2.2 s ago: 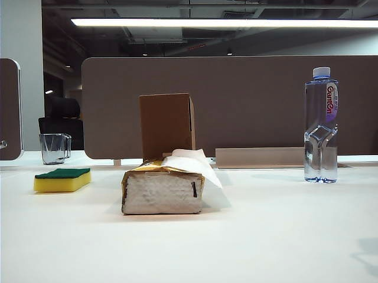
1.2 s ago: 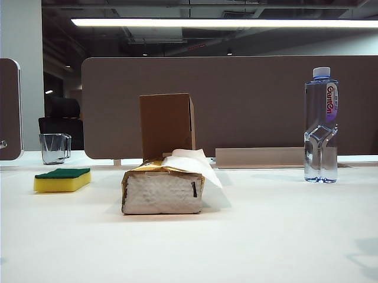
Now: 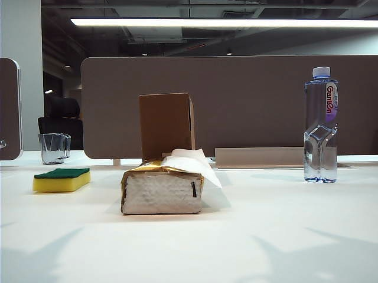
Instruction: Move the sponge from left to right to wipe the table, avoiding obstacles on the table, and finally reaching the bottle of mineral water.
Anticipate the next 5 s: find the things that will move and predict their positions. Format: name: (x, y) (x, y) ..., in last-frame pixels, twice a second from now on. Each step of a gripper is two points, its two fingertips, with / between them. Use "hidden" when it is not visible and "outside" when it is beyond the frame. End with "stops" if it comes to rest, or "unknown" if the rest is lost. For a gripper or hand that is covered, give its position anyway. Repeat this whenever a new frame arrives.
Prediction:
robot's left gripper: outside outside (3, 12)/outside (29, 100)/(67, 74) (40, 121)/(76, 102) (45, 149)/(80, 132) (46, 175)/(81, 160) (46, 184)/(81, 170) (52, 182)/(75, 173) (63, 179)/(65, 178) (57, 187)/(58, 186)
robot's right gripper: outside outside outside outside/(330, 14) outside/(321, 30) outside/(308, 47) (267, 7)/(296, 55) (265, 5)/(294, 54) (265, 6)/(294, 54) (262, 3)/(291, 54) (262, 2)/(292, 53)

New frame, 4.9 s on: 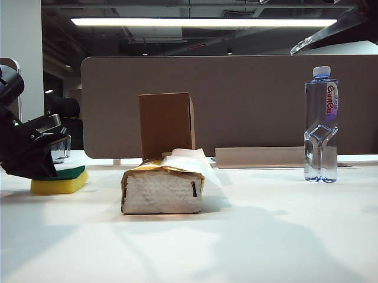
yellow and green sponge: (59, 181) (49, 185) (39, 189) (24, 194) (6, 202) (3, 210) (1, 217) (5, 224) (32, 227) (80, 227) (120, 230)
robot's left gripper: (58, 186)/(60, 185) (50, 189)/(52, 188) (39, 200)/(41, 199) (25, 209)/(27, 208) (4, 218)/(7, 217) outside outside outside (31, 238)/(35, 236) (72, 241)/(75, 239) (120, 239)/(124, 236)
robot's right gripper: (262, 2)/(292, 53) outside/(290, 51) outside/(289, 44) outside/(289, 44) outside/(289, 44) outside/(288, 43) outside/(288, 42) outside/(287, 41) outside/(287, 41) outside/(287, 41) outside/(290, 45)

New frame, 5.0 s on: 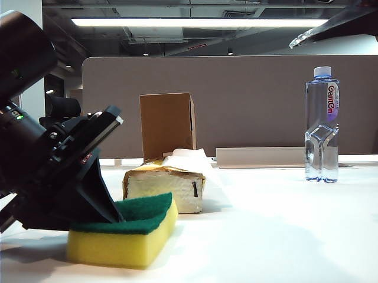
yellow and green sponge: (123, 231) (127, 230) (137, 231) (142, 229) (126, 211) (146, 200) (143, 204) (140, 213) (134, 230) stops
robot's left gripper: (121, 238)/(124, 236) (124, 236)/(128, 233) (126, 235)/(144, 220) (125, 235)/(149, 215) (108, 216)/(131, 195) (97, 232)/(147, 181) (98, 233)/(148, 181) (99, 234)/(148, 181) (100, 234)/(144, 187) (101, 233)/(143, 188) (108, 216)/(147, 171)
robot's right gripper: outside/(291, 46) outside/(302, 41) outside/(305, 34) outside/(306, 30) outside/(309, 28) stops

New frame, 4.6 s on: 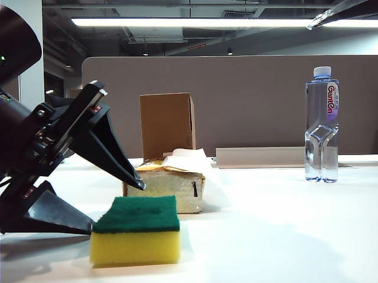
yellow and green sponge: (136, 231) (135, 231) (134, 231) (134, 231) (134, 231) (134, 231) (134, 231) (134, 231) (134, 231) (139, 231) (147, 226)
robot's left gripper: (101, 233)/(143, 188) (116, 200)/(153, 156) (63, 135)/(102, 113) outside outside outside outside outside outside outside outside
robot's right gripper: outside/(310, 27) outside/(310, 27) outside/(312, 28) outside/(317, 33) outside/(301, 50) (209, 41)/(254, 108) (148, 143)/(200, 193) (145, 180)/(198, 220) (122, 200)/(176, 239) (130, 213)/(170, 237) (162, 232)/(166, 234)

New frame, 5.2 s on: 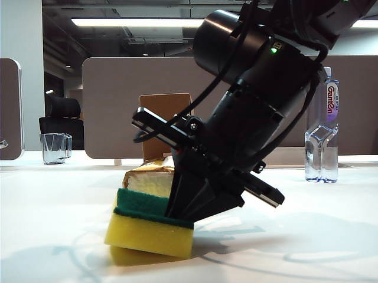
yellow and green sponge: (150, 223) (162, 223) (200, 223) (237, 222) (289, 221) (350, 217) (372, 214) (377, 211) (377, 209) (377, 202) (371, 190)
robot's right gripper: (164, 234)/(168, 236) (170, 237)/(174, 239) (206, 237)/(209, 239) (261, 244)/(264, 245) (300, 243)/(304, 245) (366, 239)/(370, 241) outside outside outside outside outside

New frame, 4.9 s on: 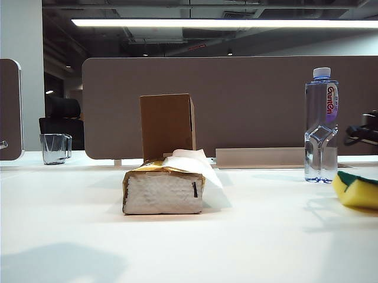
yellow and green sponge: (373, 191) (359, 185) (355, 182) (355, 182) (356, 181) (355, 182) (346, 179) (347, 181) stops
robot's right gripper: outside (360, 200)/(363, 201) (361, 195)/(364, 196) (358, 194)/(364, 196) (357, 191)/(369, 195) (359, 189)/outside (350, 180)/outside (346, 156)/outside (347, 118)/outside (358, 89)/outside (368, 68)/outside

